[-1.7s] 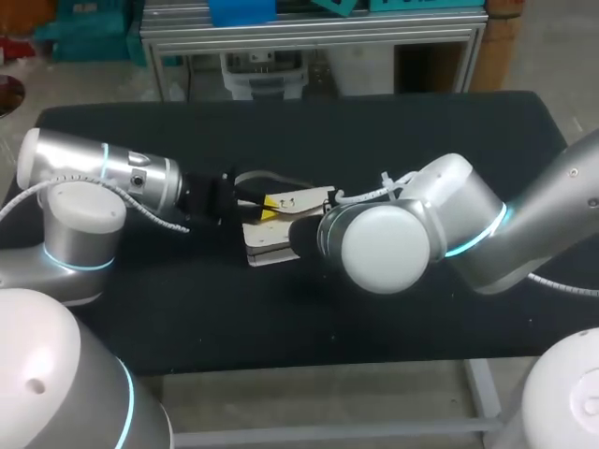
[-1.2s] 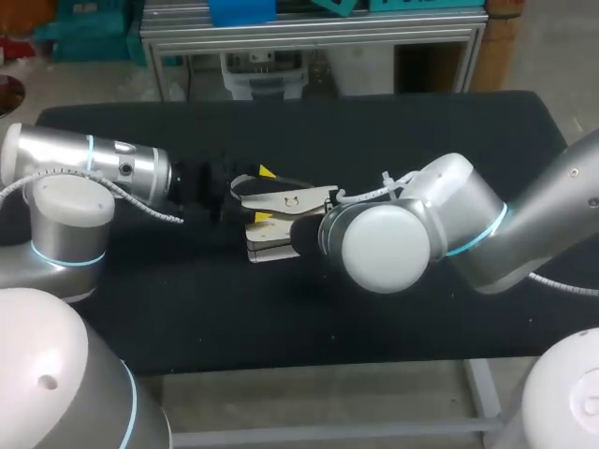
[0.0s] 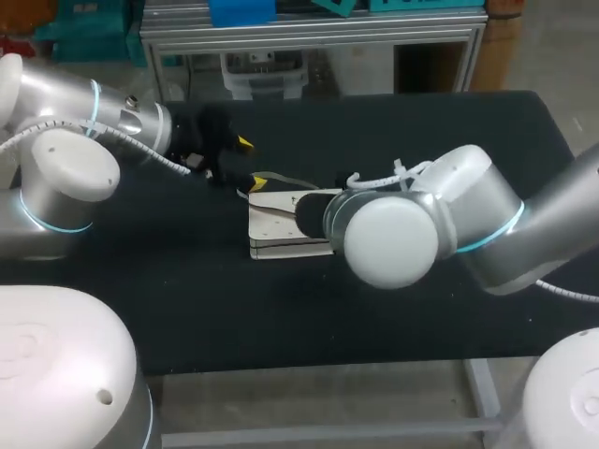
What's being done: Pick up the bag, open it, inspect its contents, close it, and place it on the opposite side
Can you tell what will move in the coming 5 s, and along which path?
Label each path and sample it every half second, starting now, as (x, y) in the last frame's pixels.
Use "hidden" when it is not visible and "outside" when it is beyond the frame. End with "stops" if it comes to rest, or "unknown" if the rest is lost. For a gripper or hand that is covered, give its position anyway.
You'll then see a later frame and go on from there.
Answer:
robot's left gripper: (251, 163) (249, 168) (241, 169) (227, 168) (227, 168) (232, 173) (229, 180) (234, 185) (236, 182) (246, 187) (244, 193)
robot's right gripper: (339, 206) (347, 177) (341, 163) (348, 165) (349, 163) (351, 169) (369, 175) (376, 175) (374, 170) (363, 174) (349, 194)

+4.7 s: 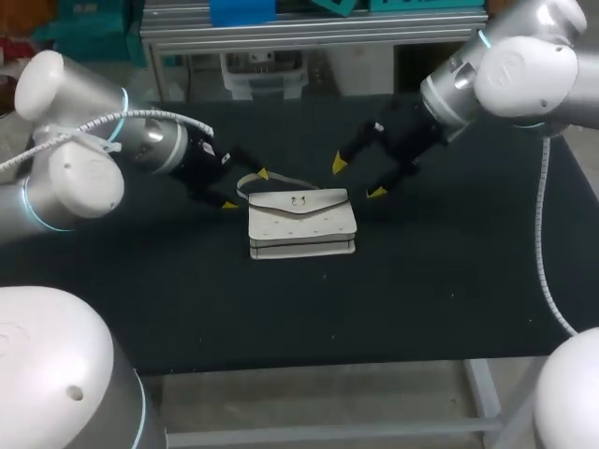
robot's left gripper: (245, 187) (247, 196) (255, 203) (255, 207) (256, 206) (259, 207) (260, 208) (263, 203) (261, 205) (255, 202) (232, 197)
robot's right gripper: (356, 181) (346, 198) (341, 202) (340, 209) (343, 211) (343, 209) (344, 207) (347, 199) (346, 205) (348, 205) (351, 209)

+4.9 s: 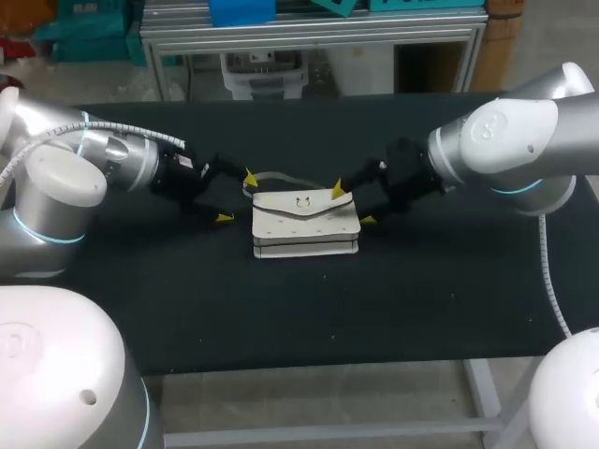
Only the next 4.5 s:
small white handbag: (305, 223) (299, 223) (305, 220) (330, 212) (346, 207) (379, 193) (433, 172) (476, 156) (489, 148) (501, 139)
robot's left gripper: (236, 197) (222, 197) (213, 195) (187, 177) (184, 168) (174, 163) (146, 153) (126, 145) (118, 136) (117, 134)
robot's right gripper: (351, 207) (350, 218) (348, 218) (379, 205) (394, 195) (413, 189) (482, 162) (522, 147) (535, 138) (547, 128)

